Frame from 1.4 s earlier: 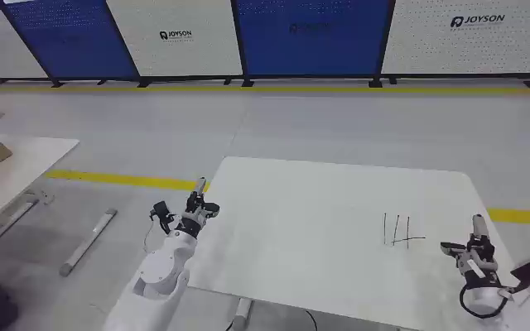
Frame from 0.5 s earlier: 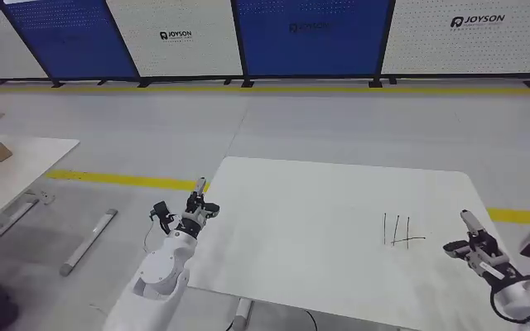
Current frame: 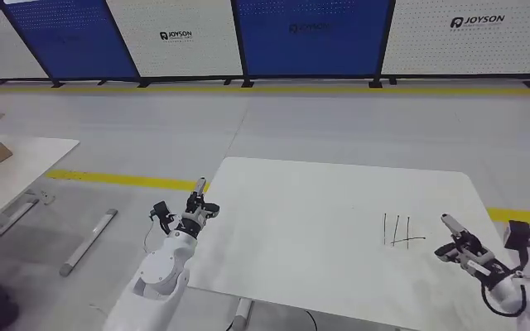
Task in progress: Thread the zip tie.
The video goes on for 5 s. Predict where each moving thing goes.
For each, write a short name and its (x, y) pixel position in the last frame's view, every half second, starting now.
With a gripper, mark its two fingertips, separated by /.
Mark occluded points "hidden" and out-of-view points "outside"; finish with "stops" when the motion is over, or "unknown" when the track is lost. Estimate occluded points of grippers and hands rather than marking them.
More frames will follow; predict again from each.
robot's right gripper: (445, 215)/(440, 247) (446, 217)/(450, 248) (436, 224)/(444, 255) (428, 224)/(440, 254) (435, 212)/(448, 240) (423, 217)/(444, 244) (416, 222)/(433, 244) (411, 226)/(428, 247) (410, 227)/(427, 247) (412, 233)/(422, 245) (416, 235)/(422, 243)

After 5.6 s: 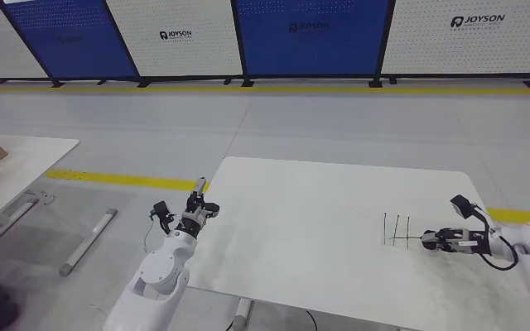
black zip tie: (407, 237) (418, 229) (421, 228) (393, 215) (376, 208) (370, 203) (356, 201) (343, 200) (332, 199) (325, 201) (319, 204)
robot's left gripper: (213, 204)/(202, 176) (213, 204)/(202, 176) (213, 204)/(202, 176) (213, 204)/(202, 176) (213, 204)/(202, 176) (230, 197)/(224, 170) (243, 201)/(243, 174) (267, 215)/(282, 199) (274, 219)/(291, 205) (290, 228)/(297, 208) (299, 232)/(305, 209)
robot's right gripper: (420, 240)/(420, 240) (424, 230)/(424, 230) (430, 229)/(430, 229) (396, 211)/(396, 211) (384, 211)/(384, 211) (380, 203)/(380, 203) (369, 206)/(369, 206) (353, 196)/(352, 196) (346, 199)/(345, 199) (331, 205)/(331, 205) (328, 204)/(328, 204)

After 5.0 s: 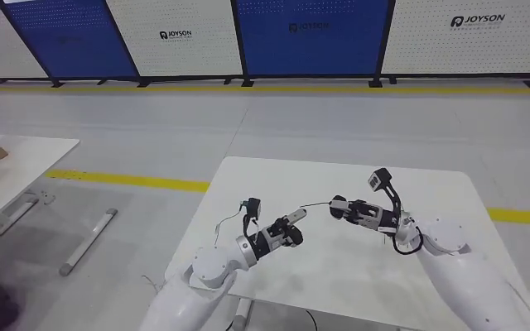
robot's left gripper: (299, 232)/(305, 209) (311, 233)/(310, 203) (310, 217)/(308, 188) (310, 216)/(308, 187) (306, 210)/(304, 182) (309, 211)/(307, 190) (314, 206)/(314, 198) (307, 215)/(303, 192) (311, 211)/(308, 192) (313, 204)/(312, 197) (314, 205)/(314, 203)

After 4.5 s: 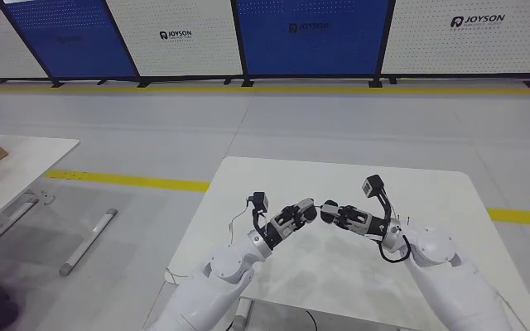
black zip tie: (311, 206) (309, 206) (307, 205) (299, 202) (297, 204) (298, 213) (294, 205) (286, 197) (289, 202) (292, 207) (294, 207)
robot's left gripper: (313, 204)/(312, 197) (314, 205)/(314, 203) (313, 203)/(313, 203) (304, 200)/(304, 200) (302, 203)/(302, 202) (304, 213)/(304, 213) (302, 201)/(302, 201) (286, 198)/(285, 197) (295, 200)/(295, 200) (299, 208)/(299, 208) (303, 200)/(303, 200)
robot's right gripper: (319, 208)/(319, 208) (319, 208)/(319, 208) (319, 208)/(319, 208) (356, 196)/(345, 215) (362, 198)/(347, 222) stops

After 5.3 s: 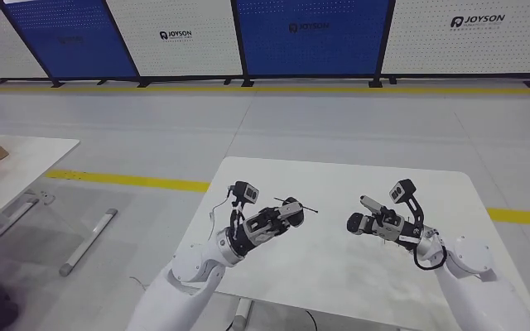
black zip tie: (296, 204) (291, 216) (293, 214) (295, 213) (299, 215) stops
robot's left gripper: (302, 203)/(302, 203) (296, 214)/(296, 214) (298, 209)/(298, 208) (301, 210)/(301, 210) (305, 215)/(305, 215) stops
robot's right gripper: (362, 198)/(347, 222) (362, 198)/(347, 222) (362, 198)/(347, 222) (362, 198)/(347, 222) (362, 198)/(347, 222) (362, 198)/(347, 222) (361, 198)/(358, 220) (381, 195)/(393, 216) (387, 199)/(405, 215) (387, 200)/(408, 217) (392, 207)/(434, 215)

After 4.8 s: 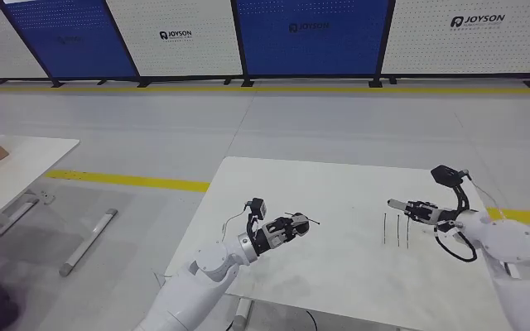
robot's right gripper: (388, 203)/(422, 213) (389, 209)/(430, 217) (384, 200)/(421, 218) (383, 202)/(422, 220) (384, 207)/(409, 219) (390, 219)/(408, 226) (378, 217)/(408, 222) (378, 219)/(416, 221) (384, 225)/(425, 223) (383, 221)/(418, 222) (391, 229)/(406, 231)

